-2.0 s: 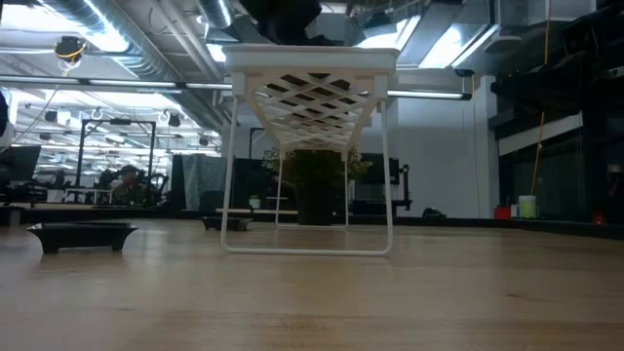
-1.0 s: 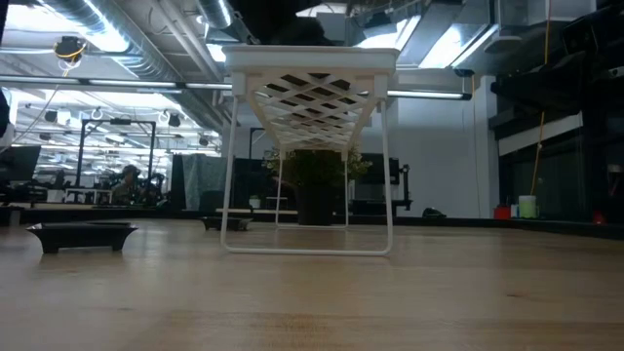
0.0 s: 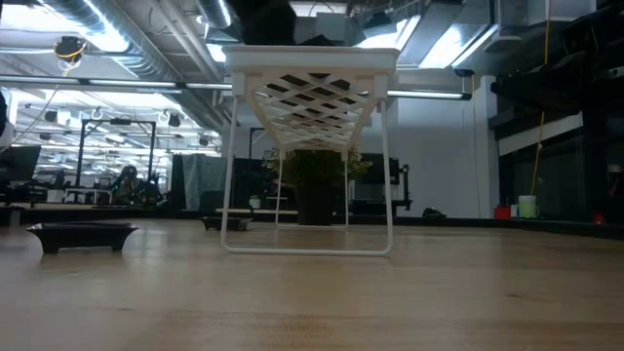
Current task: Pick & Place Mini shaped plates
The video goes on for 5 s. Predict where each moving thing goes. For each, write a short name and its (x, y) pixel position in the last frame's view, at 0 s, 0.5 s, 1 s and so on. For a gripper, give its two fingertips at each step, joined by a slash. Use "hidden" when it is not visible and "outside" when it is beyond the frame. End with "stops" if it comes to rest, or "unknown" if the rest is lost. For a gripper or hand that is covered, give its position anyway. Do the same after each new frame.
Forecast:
black rectangular mini plate: (226, 223) (226, 223) (226, 223) (226, 223) (226, 223) (226, 223) (227, 223) (228, 223) (228, 211) (230, 168) (223, 109)
robot's left gripper: (303, 72)/(304, 74) (281, 52)/(278, 55) (216, 92)/(213, 93) (190, 162)/(187, 166) (192, 203)/(186, 210) (219, 214)/(209, 228) (225, 220)/(218, 230) (222, 225)/(221, 226) (225, 215)/(225, 216) (232, 166)/(232, 166) (232, 110)/(232, 110)

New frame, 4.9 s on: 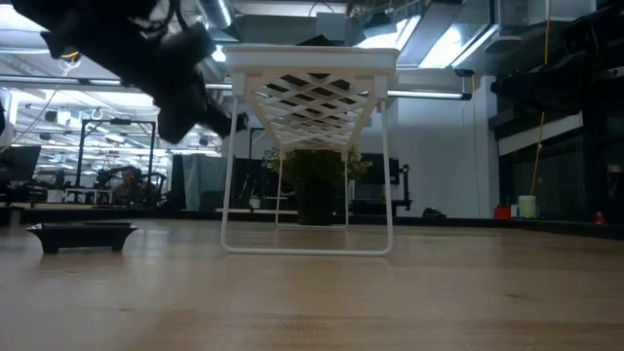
black rectangular mini plate: (225, 121) (215, 61) (257, 27) (283, 6) hidden (314, 18) (311, 32) (312, 42) (314, 48) stops
robot's left gripper: (230, 123)/(230, 123) (247, 70)/(247, 70) (258, 8)/(258, 8) outside outside (301, 2)/(301, 2) (299, 18)/(298, 19) (300, 23)/(297, 24) (296, 6)/(291, 7) outside outside

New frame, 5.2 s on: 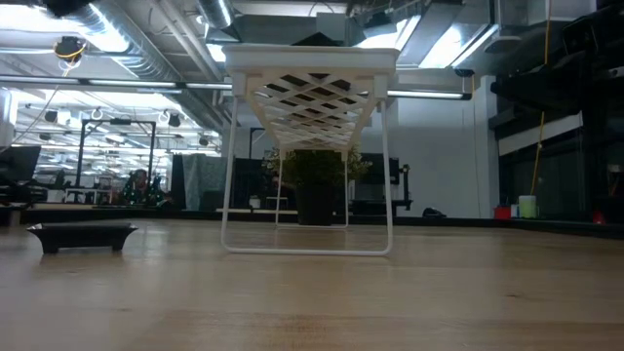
black round mini plate: hidden hidden hidden hidden hidden hidden hidden hidden hidden (8, 162) (80, 110)
robot's left gripper: outside outside outside outside outside outside outside outside outside outside (51, 85)/(51, 85)

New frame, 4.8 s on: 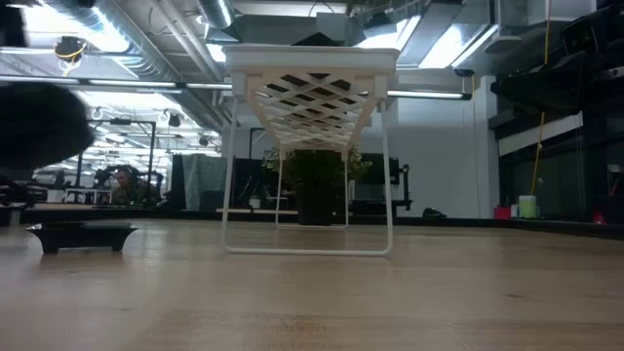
black round mini plate: (31, 126) (152, 87) (214, 65) (259, 34) (297, 5) (316, 15) (315, 24) (313, 37) hidden hidden hidden
robot's left gripper: outside (135, 73)/(135, 73) (200, 61)/(200, 61) (239, 48)/(239, 49) (273, 18)/(273, 18) (289, 31)/(289, 31) (291, 41)/(291, 41) (278, 55)/(278, 55) (280, 56)/(278, 57) (281, 55)/(277, 57) (267, 30)/(262, 29)

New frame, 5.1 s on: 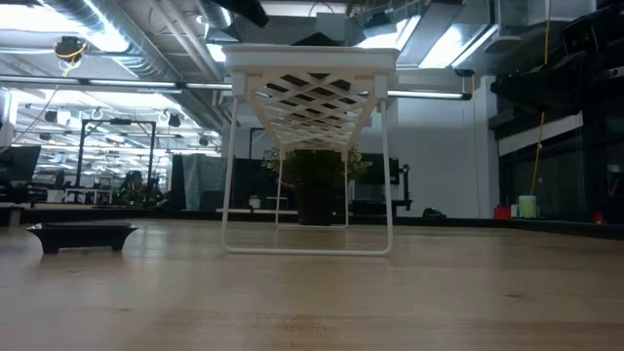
black rectangular mini plate: (83, 237) (83, 237) (83, 237) (83, 237) (83, 237) (83, 237) (82, 238) (88, 234) (102, 226) (140, 142) (196, 69)
robot's left gripper: (262, 23)/(256, 20) outside (51, 67)/(37, 47) (102, 171)/(100, 172) (89, 213)/(87, 216) (83, 221)/(81, 226) (80, 238)/(77, 244) (92, 237)/(91, 239) (98, 232)/(98, 232) (140, 130)/(140, 130) (193, 47)/(193, 47)

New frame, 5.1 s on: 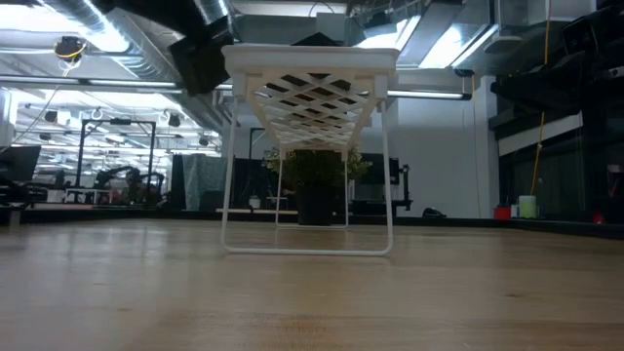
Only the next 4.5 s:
black rectangular mini plate: (208, 57) (245, 46) (283, 34) (321, 23) (315, 37) (317, 37) (317, 47) stops
robot's left gripper: (204, 41)/(204, 41) (247, 20)/(247, 20) outside (299, 17)/(299, 17) (291, 39)/(290, 40) (294, 35)/(288, 40) outside outside outside outside

